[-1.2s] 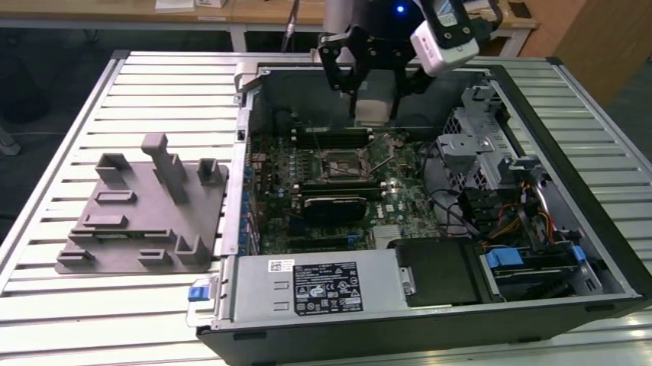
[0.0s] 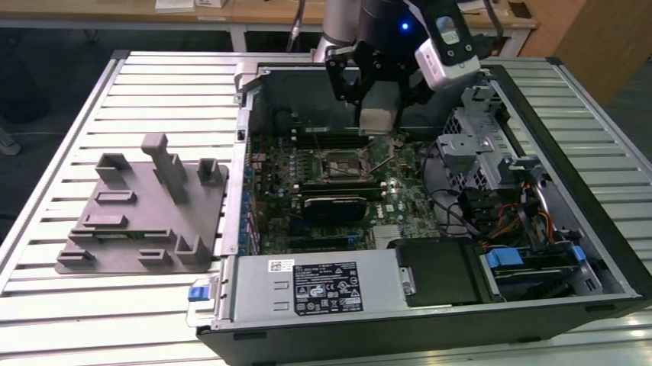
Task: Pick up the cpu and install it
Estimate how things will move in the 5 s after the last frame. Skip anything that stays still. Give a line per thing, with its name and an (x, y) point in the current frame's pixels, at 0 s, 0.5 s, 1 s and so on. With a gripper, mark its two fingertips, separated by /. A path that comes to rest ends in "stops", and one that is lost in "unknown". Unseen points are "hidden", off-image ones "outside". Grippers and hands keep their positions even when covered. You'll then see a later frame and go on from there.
square silver CPU: (376, 121) (375, 126) (374, 131) (374, 135) (373, 140) (371, 144) (370, 148) (369, 153) stops
gripper: (390, 129)/(357, 128) (388, 134)/(356, 133) (387, 139)/(355, 138) (386, 144)/(355, 142) (385, 148)/(354, 147) (383, 152)/(353, 151) (382, 156)/(352, 155) (381, 160)/(352, 159) stops

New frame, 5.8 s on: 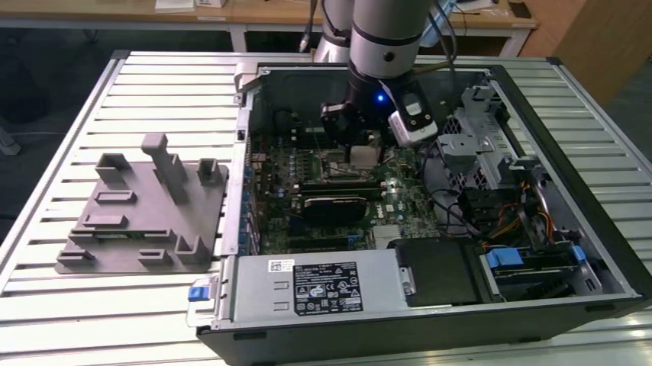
square silver CPU: (364, 157) (362, 156) (360, 155) (359, 155) (357, 155) (353, 155) stops
gripper: (375, 163)/(348, 162) (373, 163)/(347, 162) (372, 162)/(346, 161) (370, 161)/(345, 160) (369, 160)/(344, 159) (365, 160)/(340, 160) stops

